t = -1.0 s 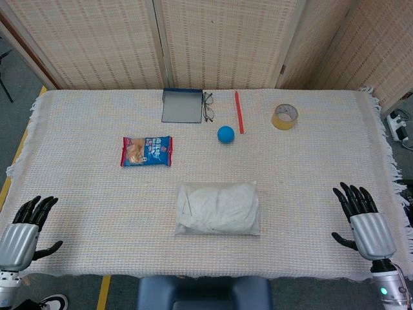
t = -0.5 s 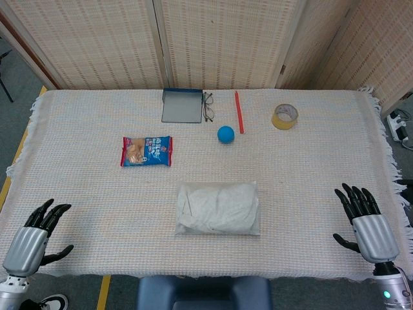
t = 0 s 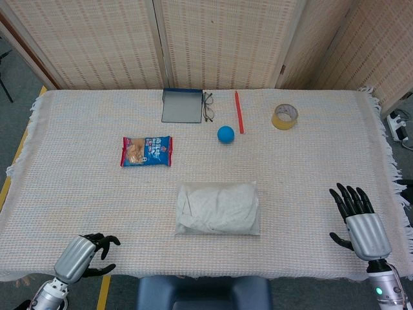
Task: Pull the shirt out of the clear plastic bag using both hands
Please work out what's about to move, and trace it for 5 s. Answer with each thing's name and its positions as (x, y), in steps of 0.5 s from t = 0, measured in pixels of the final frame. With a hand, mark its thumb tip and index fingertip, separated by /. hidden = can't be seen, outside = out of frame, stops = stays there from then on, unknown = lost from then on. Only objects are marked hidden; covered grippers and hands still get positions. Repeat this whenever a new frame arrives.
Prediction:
left robot hand: (115, 265)/(119, 244) (146, 255)/(150, 240) (161, 242)/(163, 234) (176, 242)/(179, 230) (178, 237)/(180, 228) (179, 232)/(181, 228) (180, 231)/(181, 228) (180, 231)/(181, 228) (177, 230)/(178, 227) (177, 228)/(177, 225) (176, 227)/(176, 223)
right robot hand: (330, 234)/(330, 189) (330, 233)/(328, 190) (328, 233)/(326, 190) (332, 231)/(332, 187) (332, 232)/(331, 188) (332, 232)/(331, 188) (327, 232)/(325, 188) (297, 224)/(294, 204) (276, 215)/(274, 203) (267, 210)/(266, 199) (258, 209)/(258, 198)

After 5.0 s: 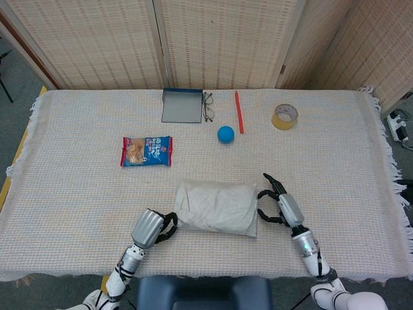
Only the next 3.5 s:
clear plastic bag: (216, 207) (216, 207) (215, 205) (212, 203) (193, 201) (168, 197) (166, 197) (163, 199)
light grey shirt: (216, 208) (216, 207) (216, 206) (216, 205) (233, 211) (269, 205) (275, 203) (275, 202)
left robot hand: (176, 227)/(176, 223) (176, 226)/(176, 223) (175, 224)/(175, 220) (168, 218)/(168, 214) (148, 207)/(148, 204) (122, 203)/(121, 200) (121, 206)/(121, 183) (115, 207)/(112, 173)
right robot hand: (258, 209)/(258, 198) (256, 216)/(256, 196) (257, 214)/(257, 196) (267, 207)/(267, 201) (293, 203)/(294, 198) (337, 191)/(338, 186) (343, 189)/(344, 165) (348, 201)/(355, 161)

